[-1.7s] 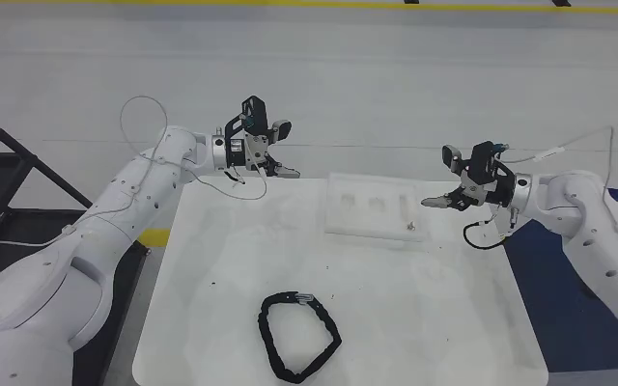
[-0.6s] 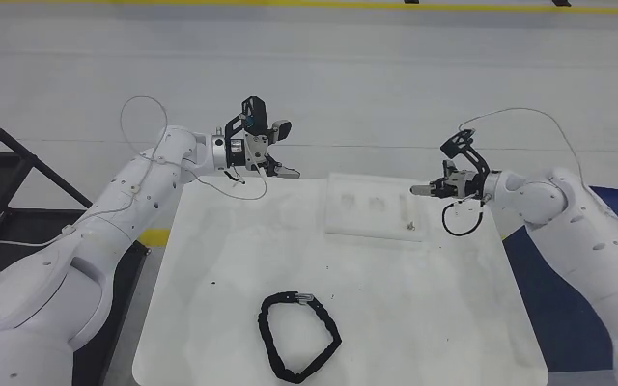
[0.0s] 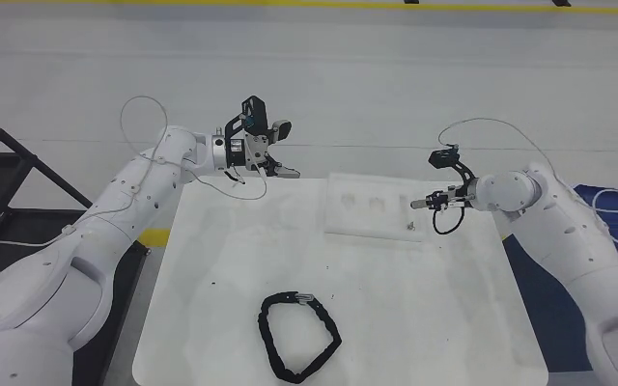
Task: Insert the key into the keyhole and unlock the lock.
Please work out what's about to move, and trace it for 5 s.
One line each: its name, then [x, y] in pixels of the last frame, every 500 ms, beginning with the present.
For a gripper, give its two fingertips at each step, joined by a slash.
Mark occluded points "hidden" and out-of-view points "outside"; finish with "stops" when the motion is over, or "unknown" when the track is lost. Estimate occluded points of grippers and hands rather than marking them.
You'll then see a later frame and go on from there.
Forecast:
robot's right gripper: [409, 206]/[446, 197] [399, 216]/[435, 209] [399, 216]/[435, 209] [390, 226]/[433, 223] [385, 229]/[428, 225] [392, 226]/[414, 224] [396, 227]/[416, 226] [400, 226]/[415, 225] [407, 226]/[407, 226] stops

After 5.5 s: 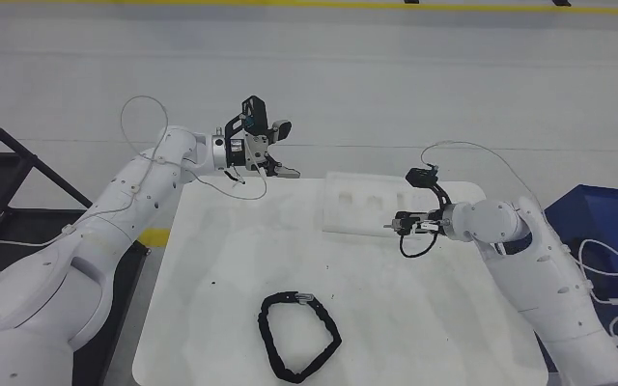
robot's left gripper: [289, 125]/[299, 178] [289, 125]/[299, 178] [289, 125]/[299, 178] [294, 136]/[302, 188] [300, 182]/[301, 234] [312, 226]/[299, 279] [311, 231]/[296, 284] [312, 249]/[298, 303] [304, 269]/[291, 324] [306, 272]/[293, 326] [307, 291]/[305, 300]

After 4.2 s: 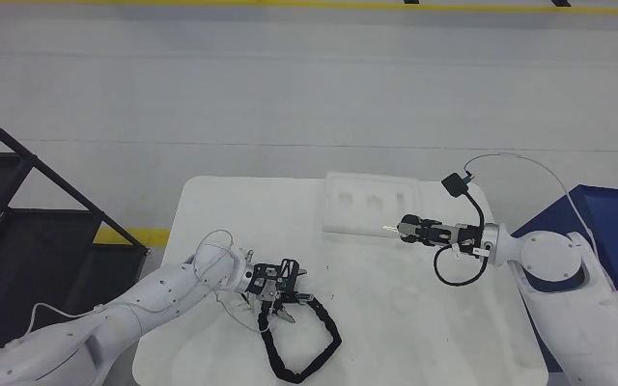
small metal key: [396, 229] [396, 229] [396, 229] [395, 231] [389, 241] [383, 252] stops
black chain lock: [298, 335] [299, 334] [300, 333] [303, 327] [315, 300] [327, 274] [330, 269] [333, 269] [338, 267] [344, 265] [347, 263]
robot's left gripper: [305, 270]/[292, 325] [307, 277]/[297, 321] [308, 292]/[307, 293] [315, 286]/[315, 287] [327, 264]/[326, 266] [344, 251]/[344, 253] [349, 245]/[349, 247] [350, 245]/[350, 247] [364, 243]/[363, 245] stops
robot's right gripper: [396, 226]/[396, 226] [396, 226]/[396, 226] [396, 226]/[396, 226] [395, 227]/[395, 227] [381, 260]/[381, 259] [382, 253]/[382, 253] [384, 251]/[384, 251] [381, 253]/[381, 252] [381, 261]/[381, 261] [381, 254]/[382, 254] [382, 250]/[382, 249]

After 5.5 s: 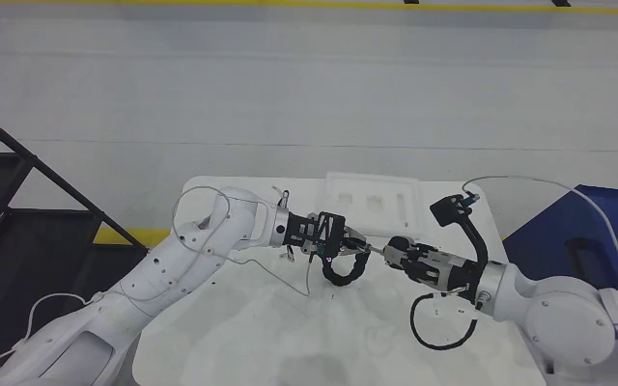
small metal key: [380, 252] [380, 251] [380, 253] [378, 252] [376, 251] [371, 235] [364, 221] [368, 224] [369, 229] [372, 237] [374, 244]
black chain lock: [345, 262] [346, 263] [347, 264] [350, 264] [346, 265] [342, 255] [334, 249] [337, 251] [342, 255] [342, 258] [343, 261]
robot's left gripper: [366, 244]/[365, 246] [366, 244]/[366, 246] [368, 246]/[368, 248] [370, 246]/[369, 248] [367, 246]/[366, 248] [358, 233]/[358, 235] [349, 224]/[349, 226] [353, 231]/[353, 233] [359, 231]/[359, 233] [359, 235]/[358, 237] [362, 246]/[362, 248]
robot's right gripper: [381, 249]/[382, 249] [381, 248]/[381, 248] [378, 248]/[379, 248] [372, 250]/[372, 249] [358, 255]/[386, 239] [362, 294]/[393, 234] [361, 287]/[393, 228] [362, 290]/[389, 219] [353, 299]/[376, 227] [363, 286]/[389, 214] [369, 273]/[381, 226]

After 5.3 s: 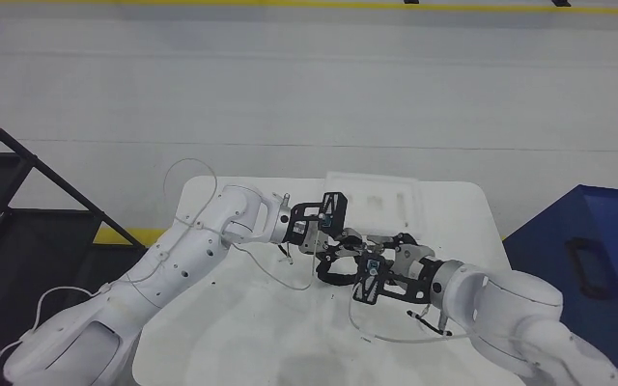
small metal key: [374, 246] [371, 246] [372, 247] [373, 248] [373, 248] [374, 242] [366, 245] [354, 251] [347, 293] stops
black chain lock: [343, 262] [341, 262] [342, 262] [342, 262] [341, 262] [346, 267] [343, 271] [337, 274] stops
robot's left gripper: [361, 248]/[361, 250] [360, 250]/[360, 252] [360, 250]/[360, 252] [360, 248]/[360, 250] [360, 246]/[360, 248] [361, 240]/[361, 242] [351, 235]/[351, 237] [340, 250]/[339, 252] [349, 234]/[342, 287] [333, 174]/[330, 237] [308, 120]/[311, 190]
robot's right gripper: [367, 254]/[371, 240] [361, 257]/[365, 243] [364, 251]/[365, 248] [367, 256]/[368, 254] [371, 254]/[373, 253] [369, 263]/[384, 241] [374, 260]/[389, 233] [384, 273]/[414, 213] [392, 276]/[421, 210] [395, 256]/[411, 187] [404, 211]/[416, 145]

